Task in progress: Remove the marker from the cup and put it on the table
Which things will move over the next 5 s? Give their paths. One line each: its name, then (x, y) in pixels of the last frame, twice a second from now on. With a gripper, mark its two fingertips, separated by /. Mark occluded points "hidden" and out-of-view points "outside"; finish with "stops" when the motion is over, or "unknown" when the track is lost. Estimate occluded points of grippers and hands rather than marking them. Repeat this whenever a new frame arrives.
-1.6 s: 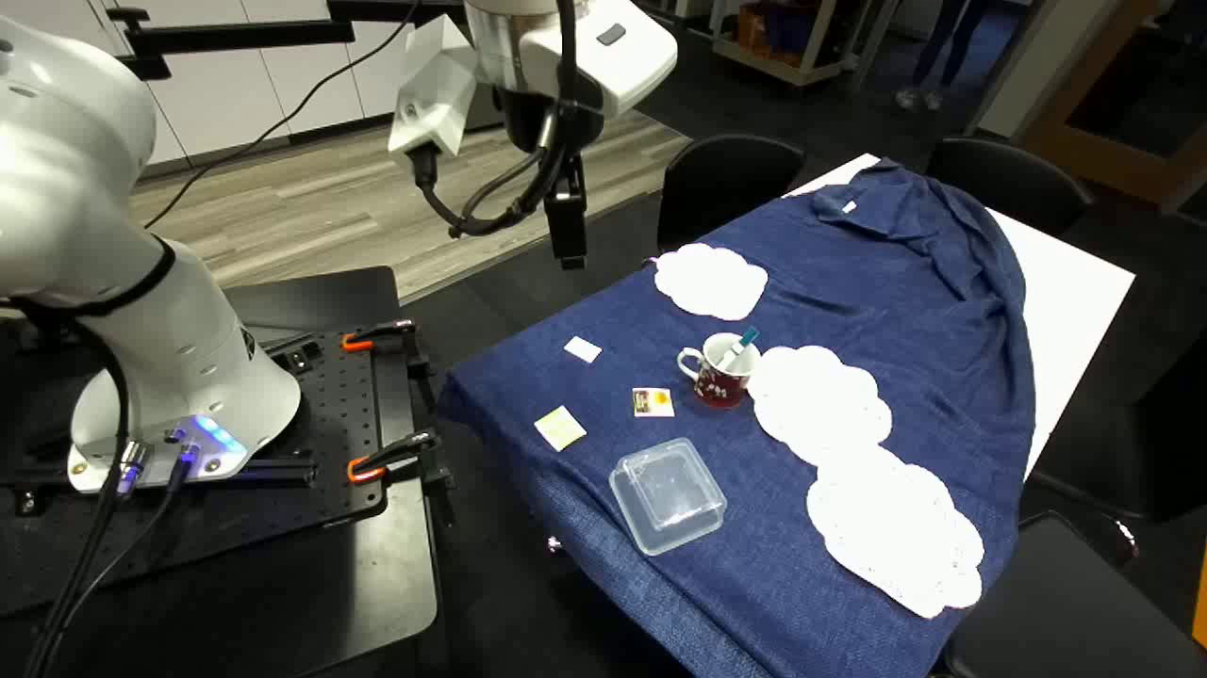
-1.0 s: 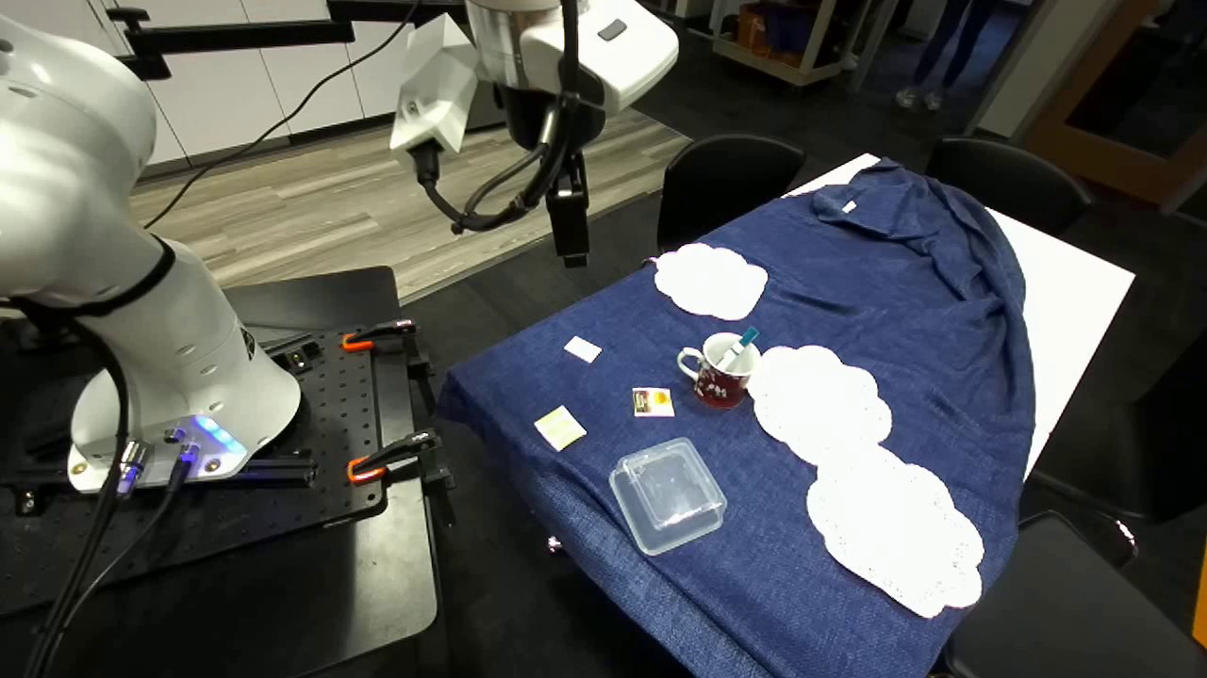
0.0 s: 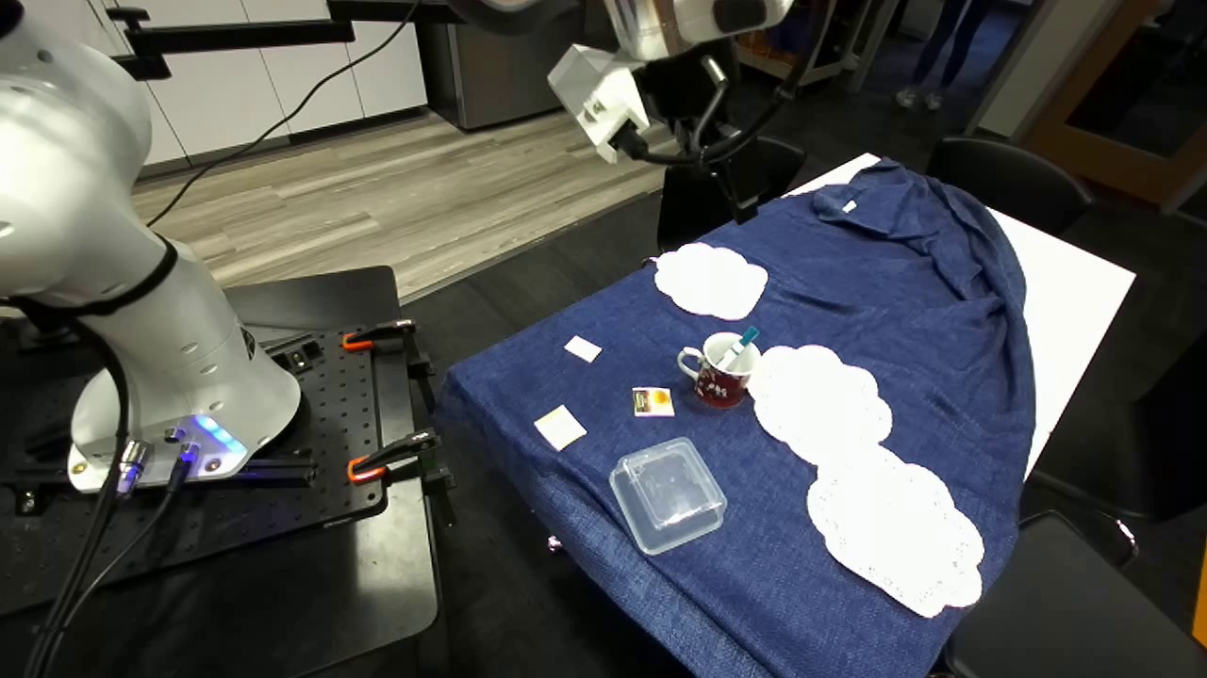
gripper: (750, 216)/(707, 174) (752, 283)/(713, 243) (743, 326)/(706, 286) (746, 322)/(710, 282) (747, 323)/(714, 287) (753, 341)/(730, 320) (739, 348)/(719, 330) (736, 354)/(719, 338) (740, 359)/(723, 343) (744, 362)/(729, 347) (742, 362)/(731, 351)

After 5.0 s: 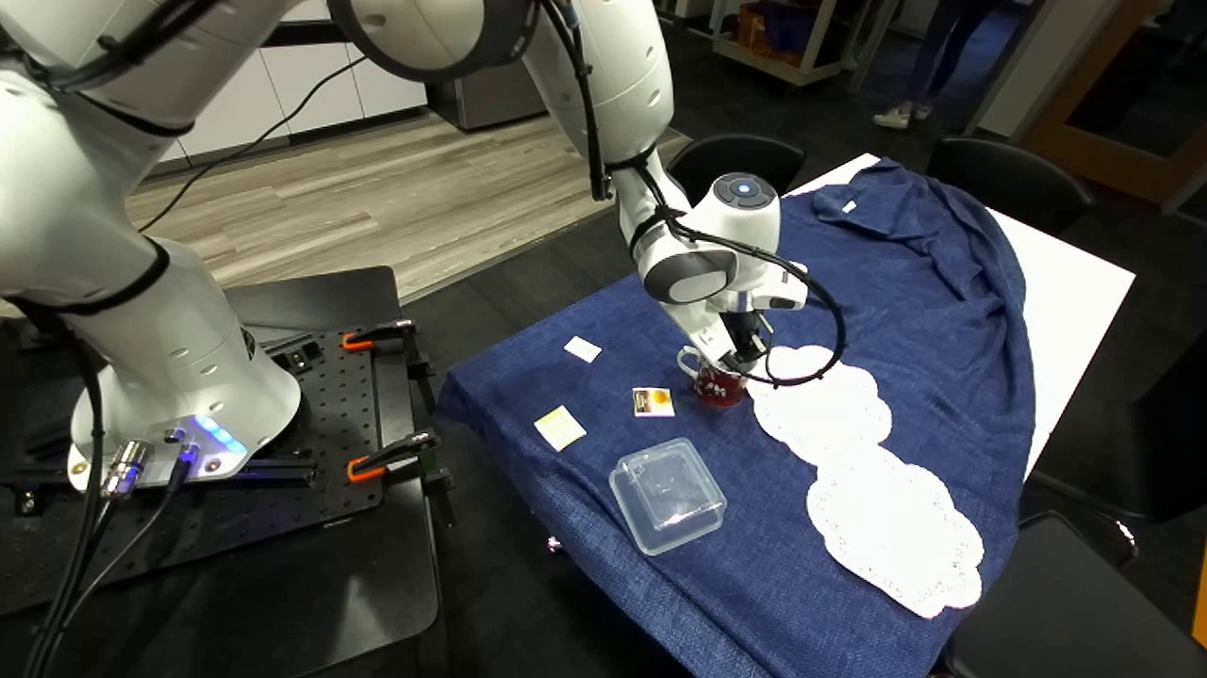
green and white marker: (732, 360) (741, 331) (751, 301) (823, 296) (835, 301) (837, 342) (834, 389) (816, 412) (798, 434) (786, 458) (786, 459)
gripper: (742, 362)/(731, 351) (740, 353)/(733, 346) (755, 306)/(747, 300) (831, 293)/(823, 286) (848, 303)/(840, 296) (854, 337)/(848, 328) (849, 394)/(846, 383) (826, 419)/(825, 409) (807, 440)/(806, 426) (822, 439)/(817, 399) (876, 376)/(860, 330)

